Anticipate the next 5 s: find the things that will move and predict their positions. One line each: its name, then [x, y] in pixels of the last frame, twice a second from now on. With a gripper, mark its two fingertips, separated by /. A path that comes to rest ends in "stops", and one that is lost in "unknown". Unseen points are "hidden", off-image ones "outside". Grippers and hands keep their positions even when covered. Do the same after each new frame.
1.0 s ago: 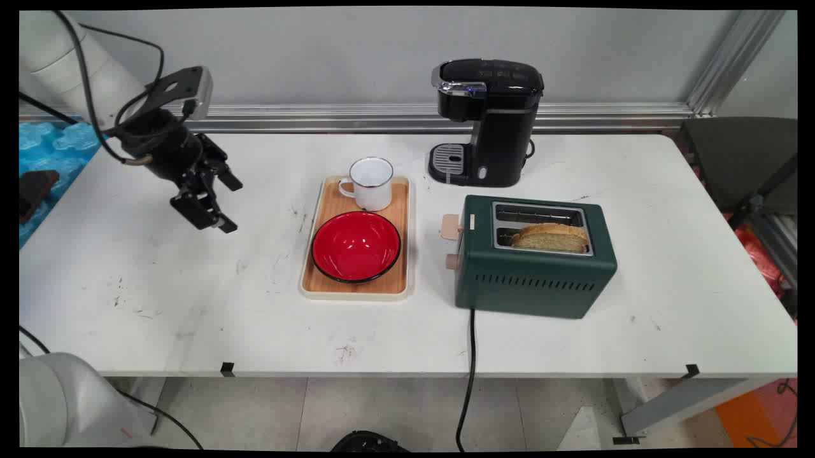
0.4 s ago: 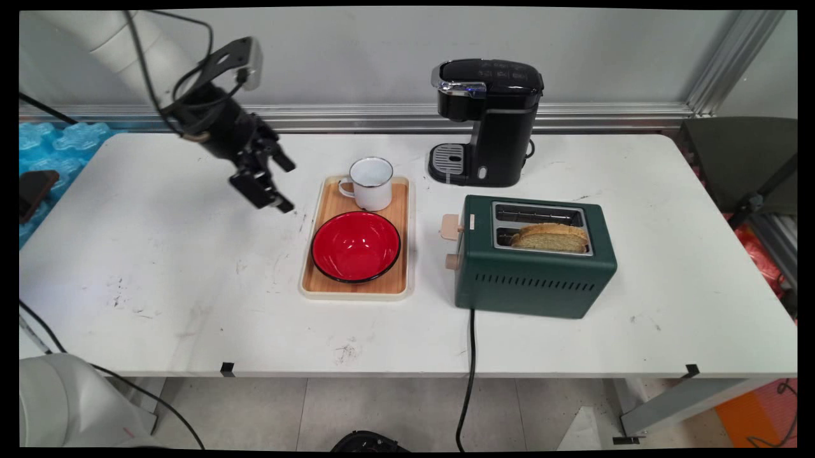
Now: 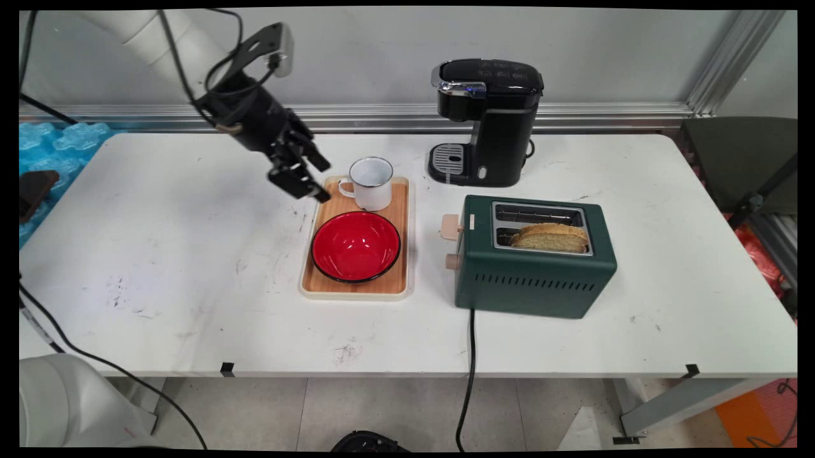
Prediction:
beige toaster lever: [450, 226] [450, 226] [450, 226] [450, 226] [450, 226] [450, 227] [450, 229] [450, 234] [449, 242] stops
black robot gripper: [327, 198]/[327, 167] [368, 185]/[368, 179] [401, 192]/[401, 187] [432, 205]/[432, 200] [446, 214]/[446, 209] [454, 220]/[454, 215] [458, 225]/[458, 220] [460, 230]/[460, 225] [456, 238]/[456, 233] [451, 243]/[451, 238] [448, 246]/[448, 240]

